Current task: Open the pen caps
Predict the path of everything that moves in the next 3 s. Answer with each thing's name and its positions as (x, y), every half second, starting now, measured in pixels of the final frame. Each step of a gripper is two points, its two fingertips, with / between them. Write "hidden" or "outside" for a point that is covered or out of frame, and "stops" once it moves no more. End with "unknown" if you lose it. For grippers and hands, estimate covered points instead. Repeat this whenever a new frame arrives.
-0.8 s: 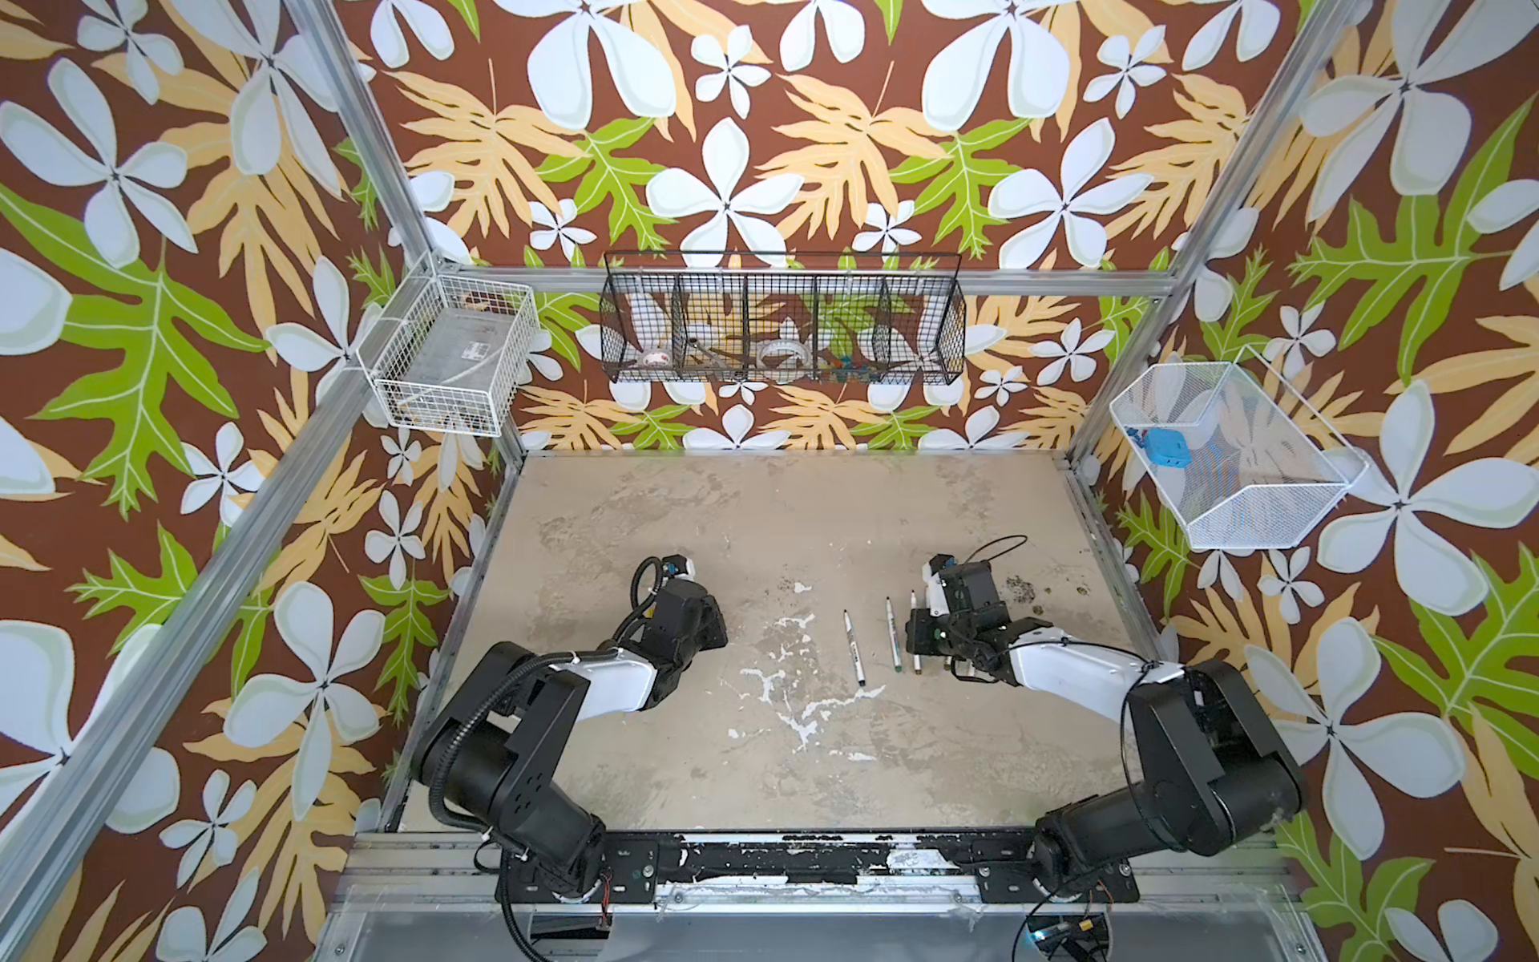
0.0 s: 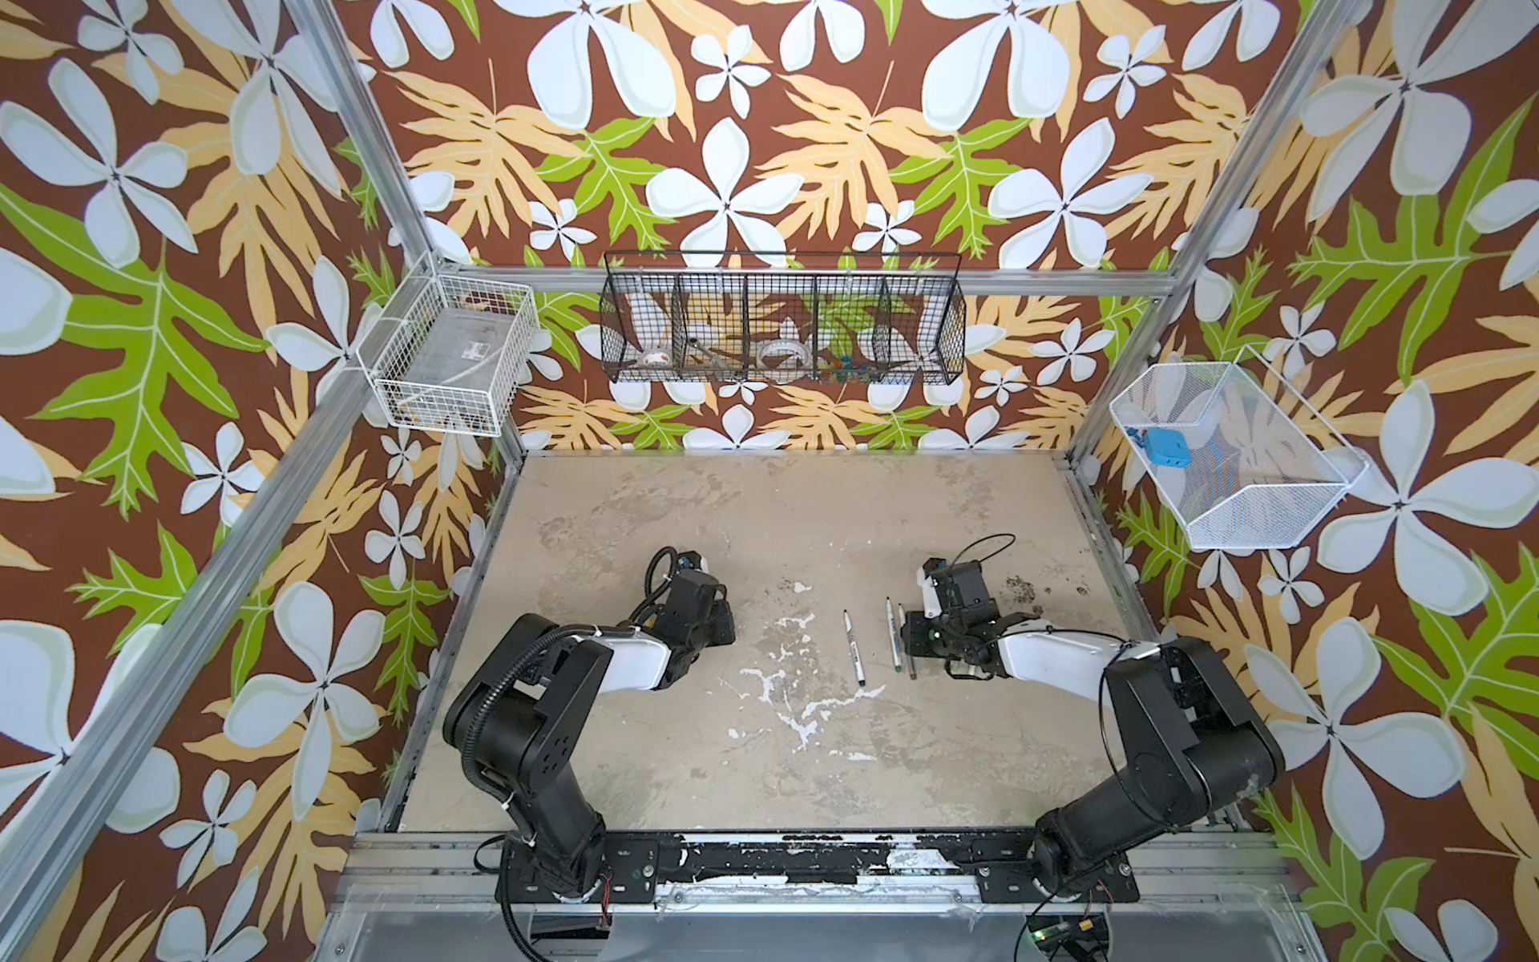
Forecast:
robot's left gripper: (714, 614)/(724, 613) (707, 608)/(732, 607) (622, 587)/(682, 581) (567, 609)/(630, 593) (566, 600)/(628, 587) stops
robot's right gripper: (902, 633)/(912, 633) (912, 607)/(939, 608) (958, 578)/(1021, 583) (983, 594)/(1048, 597) (972, 594)/(1033, 591) stops

